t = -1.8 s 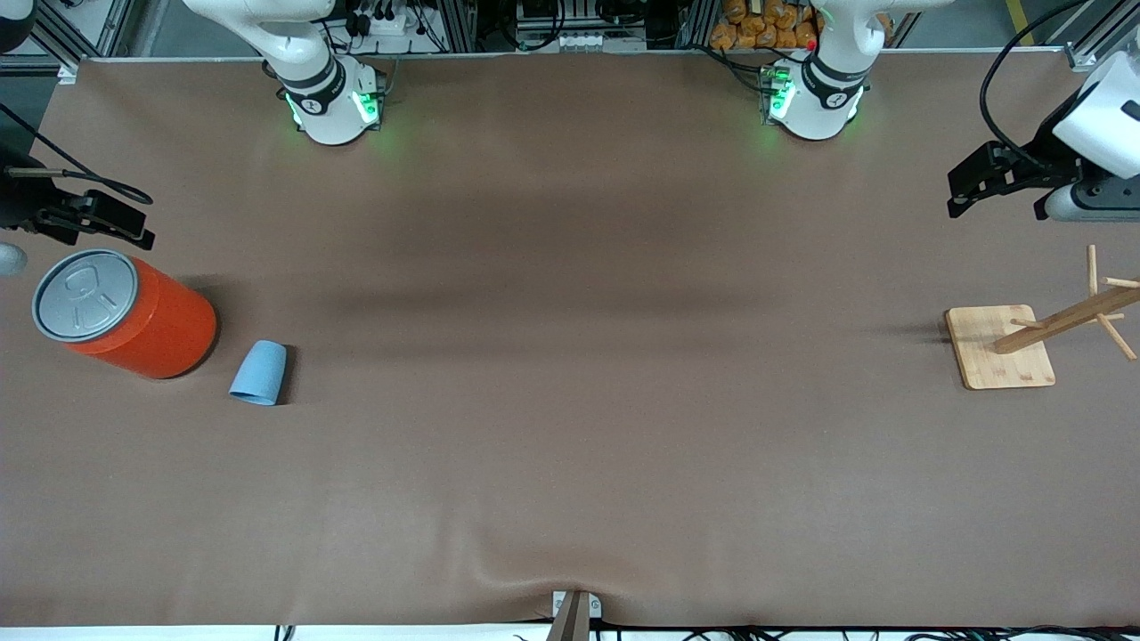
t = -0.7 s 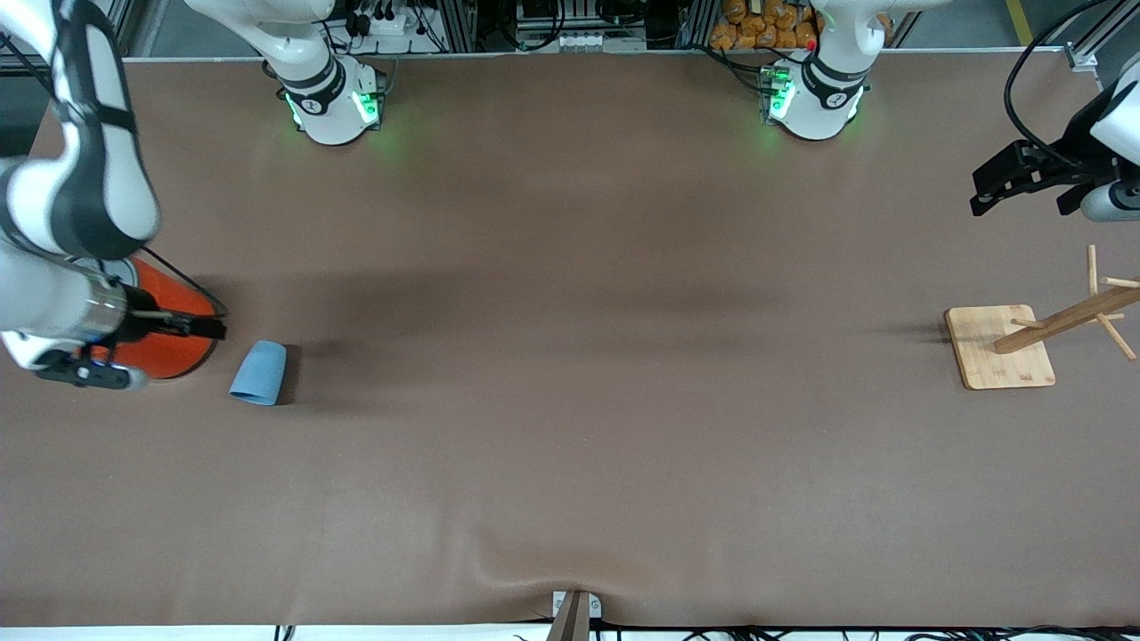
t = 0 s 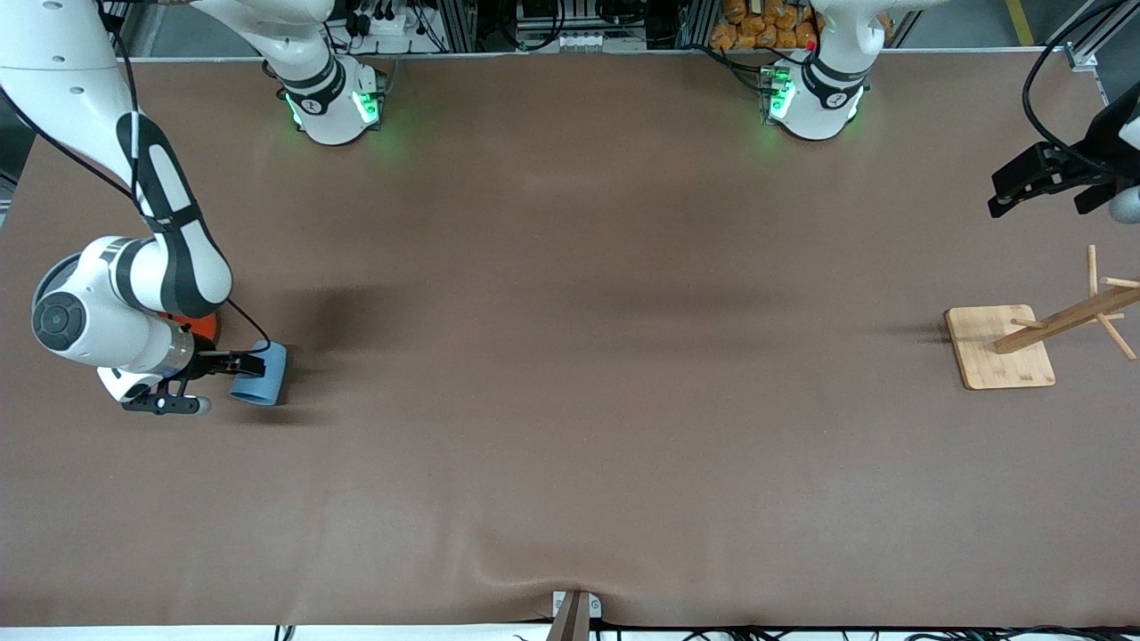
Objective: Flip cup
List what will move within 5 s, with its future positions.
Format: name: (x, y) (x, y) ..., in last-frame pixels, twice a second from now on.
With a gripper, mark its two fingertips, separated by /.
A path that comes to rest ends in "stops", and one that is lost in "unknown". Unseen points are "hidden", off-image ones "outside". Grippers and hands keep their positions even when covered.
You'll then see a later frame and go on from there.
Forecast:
blue cup: (260, 372) (260, 375) (263, 377) (277, 380) (342, 379) (470, 359) (543, 351) (568, 362) (568, 381) stops
robot's left gripper: (994, 212)/(1074, 208) (995, 212)/(1074, 208) (993, 209)/(1072, 205) (994, 206)/(1073, 202) (996, 205)/(1076, 201) (993, 204)/(1071, 201) (1009, 201)/(1087, 196) (1009, 200)/(1087, 196) (946, 201)/(1010, 204) (820, 257)/(870, 266) (719, 303)/(760, 308)
robot's right gripper: (214, 368)/(259, 371) (227, 375)/(270, 378) (245, 374)/(283, 381) (255, 385)/(290, 386) (320, 392)/(357, 370) (457, 381)/(475, 343) (559, 362)/(560, 327) (563, 375)/(563, 333) (506, 370)/(532, 327) (372, 385)/(425, 361) (255, 361)/(312, 356)

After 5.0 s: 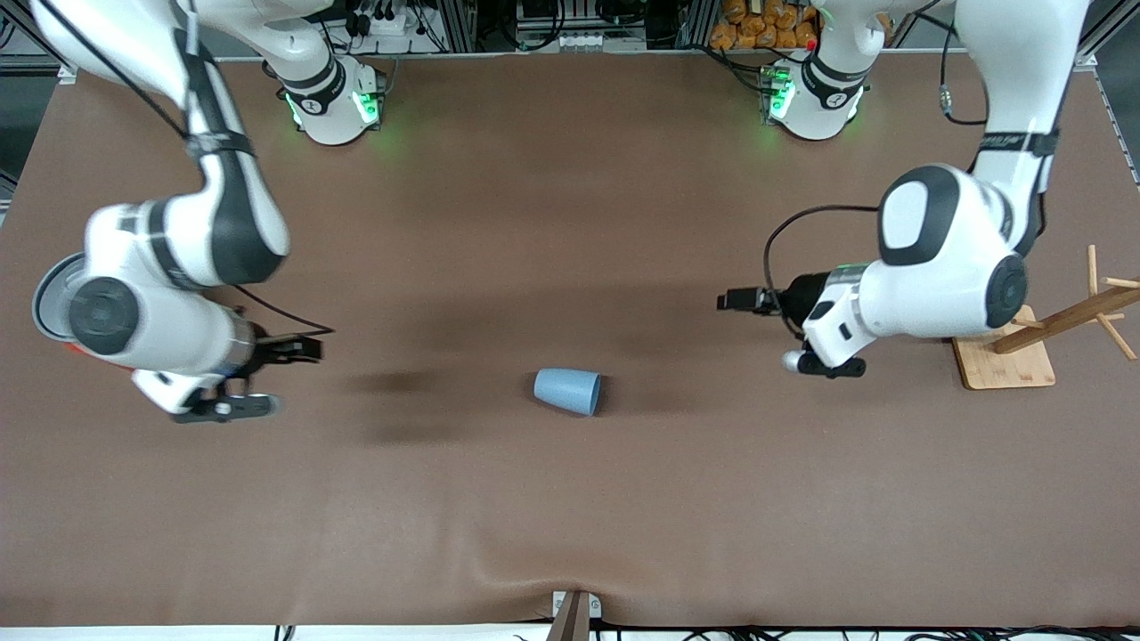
blue cup: (568, 388) (568, 388) (568, 388) (568, 388) (569, 389) (583, 401) (597, 412) (728, 417) (828, 407) (843, 380) (834, 365)
robot's left gripper: (719, 303)/(760, 308) (669, 356)/(706, 358) (620, 393)/(648, 392) (602, 398)/(624, 398) (582, 399)/(604, 399) (568, 392)/(578, 392) (595, 413)/(597, 413) (723, 424)/(726, 424) (830, 404)/(833, 404) (834, 380)/(837, 380) (827, 361)/(830, 361)
robot's right gripper: (255, 361)/(312, 356) (152, 295)/(215, 293) (78, 251)/(147, 251) (63, 250)/(134, 251) (68, 233)/(137, 241) (66, 233)/(136, 241) (82, 236)/(153, 242) (77, 239)/(150, 244) (86, 239)/(161, 243) stops

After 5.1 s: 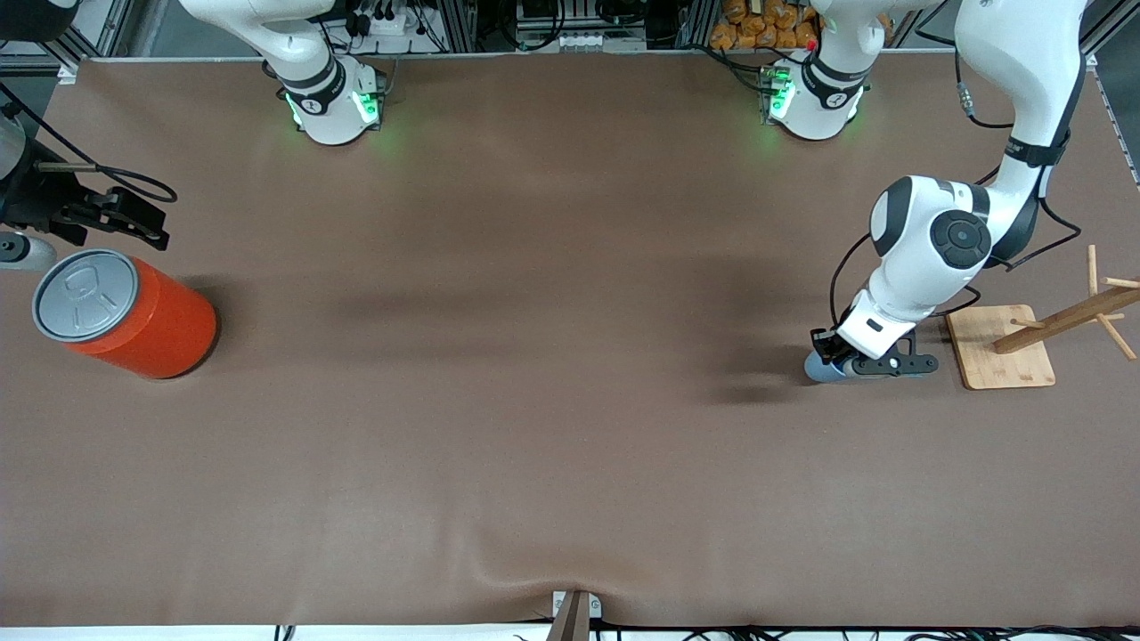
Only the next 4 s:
robot's left gripper: (824, 361)/(833, 361) (836, 364)/(883, 360) (899, 338)/(966, 333) (930, 296)/(1005, 289) (940, 287)/(1016, 279) (955, 282)/(1030, 272) (947, 262)/(1020, 253) (942, 245)/(1015, 243) (967, 234)/(1042, 235)

